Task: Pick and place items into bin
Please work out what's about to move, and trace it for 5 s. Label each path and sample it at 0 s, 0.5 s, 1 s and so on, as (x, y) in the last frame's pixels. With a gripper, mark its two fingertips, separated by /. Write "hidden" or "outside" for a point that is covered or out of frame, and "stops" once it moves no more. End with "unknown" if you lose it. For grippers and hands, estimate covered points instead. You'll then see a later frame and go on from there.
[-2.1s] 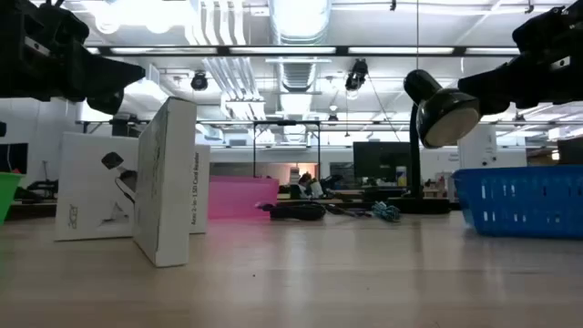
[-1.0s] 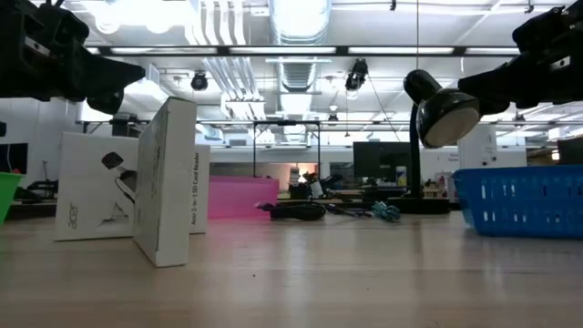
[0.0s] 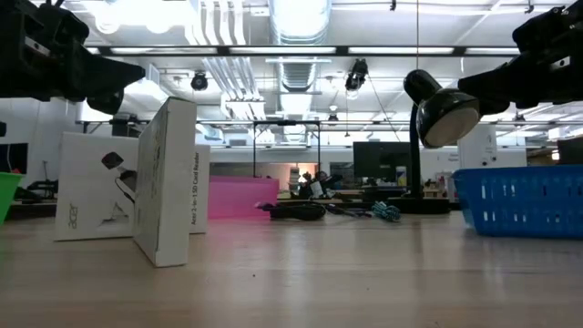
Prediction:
robot's left gripper: (143, 86)/(143, 86) (143, 86)/(143, 86) (143, 86)/(143, 86) (143, 86)/(143, 86) (143, 86)/(143, 86) (143, 86)/(143, 86) (143, 86)/(143, 86) (144, 77)/(144, 77) (145, 54)/(145, 54) (148, 62)/(148, 62) (161, 49)/(153, 45)
robot's right gripper: (458, 86)/(458, 86) (458, 86)/(458, 86) (458, 86)/(458, 86) (458, 86)/(458, 86) (458, 86)/(458, 86) (458, 86)/(458, 86) (458, 85)/(458, 85) (458, 54)/(458, 54) (458, 52)/(458, 52) (484, 53)/(476, 55) (480, 40)/(459, 47)

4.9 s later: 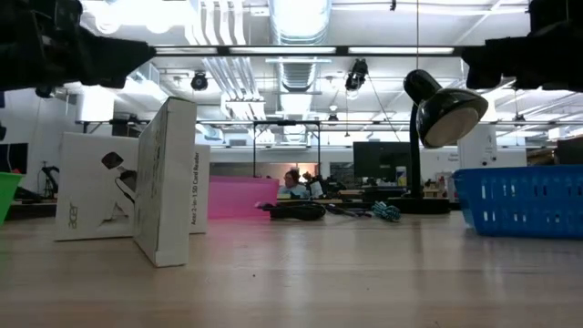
robot's left gripper: (159, 62)/(152, 60) (167, 34)/(157, 26) (172, 42)/(163, 30) stops
robot's right gripper: (482, 45)/(461, 52) (511, 6)/(479, 17) outside outside outside outside/(388, 8) outside/(414, 26) outside/(518, 4) outside outside outside

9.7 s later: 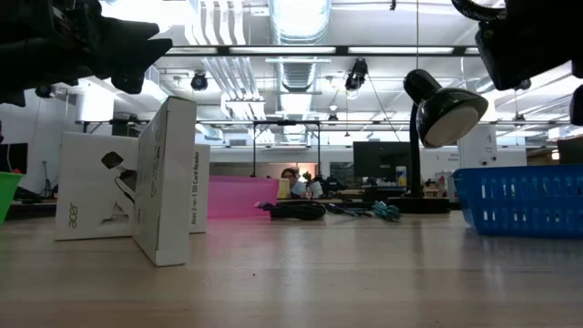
white wall charger: hidden hidden (419, 116) (365, 97) (312, 65) (260, 29) (263, 35) (270, 50) (276, 63) (283, 61) (287, 61)
robot's left gripper: (172, 45)/(161, 33) (172, 45)/(161, 33) (172, 45)/(161, 33) (172, 45)/(161, 33) (172, 45)/(161, 33) (172, 45)/(161, 33) (172, 44)/(161, 32) (187, 50)/(177, 41) (235, 54)/(231, 48) (250, 62)/(246, 58) (268, 71)/(266, 69)
robot's right gripper: outside (536, 161)/(533, 168) (410, 113)/(415, 116) (355, 90)/(362, 90) (311, 93)/(317, 93) (260, 29)/(268, 33) (271, 46)/(274, 51) (270, 58)/(274, 60) (278, 62)/(281, 63) (282, 58)/(283, 60) (283, 63)/(285, 64)

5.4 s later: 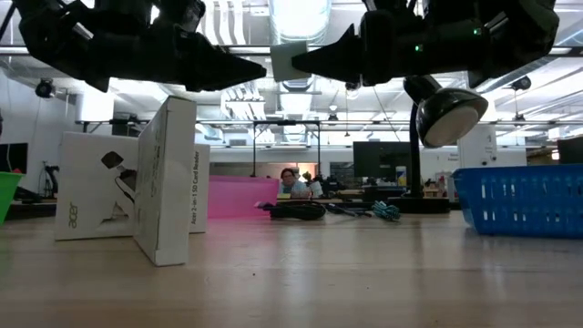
robot's left gripper: (263, 72)/(259, 70) (265, 57)/(257, 53) (266, 52)/(259, 47) (285, 51)/(280, 46) (294, 58)/(290, 54) (294, 61)/(290, 57) stops
robot's right gripper: (291, 62)/(293, 63) (290, 60)/(291, 62) (290, 63)/(291, 64) (290, 63)/(291, 65) (290, 64)/(291, 65) (290, 65)/(291, 67) (290, 65)/(291, 67) (290, 66)/(291, 67) (290, 65)/(291, 67) (290, 75)/(293, 75) (294, 93)/(297, 90)

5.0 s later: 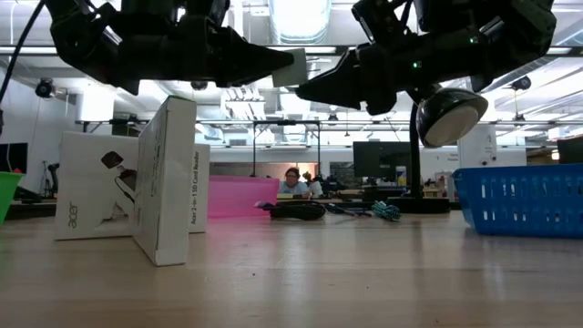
white wall charger: (290, 67) (286, 64) (262, 61) (232, 72) (196, 89) (150, 98) (109, 97) (52, 94) (12, 87) hidden hidden
robot's left gripper: (291, 62)/(289, 61) (287, 62)/(286, 59) (266, 62)/(265, 55) (239, 58)/(238, 50) (209, 93)/(210, 84) (145, 99)/(153, 91) (112, 111)/(121, 105) (52, 102)/(60, 97) outside outside outside
robot's right gripper: (294, 93)/(297, 90) (320, 112)/(321, 104) (341, 108)/(341, 104) (339, 108)/(339, 110) (346, 90)/(342, 96) (350, 85)/(345, 93) stops

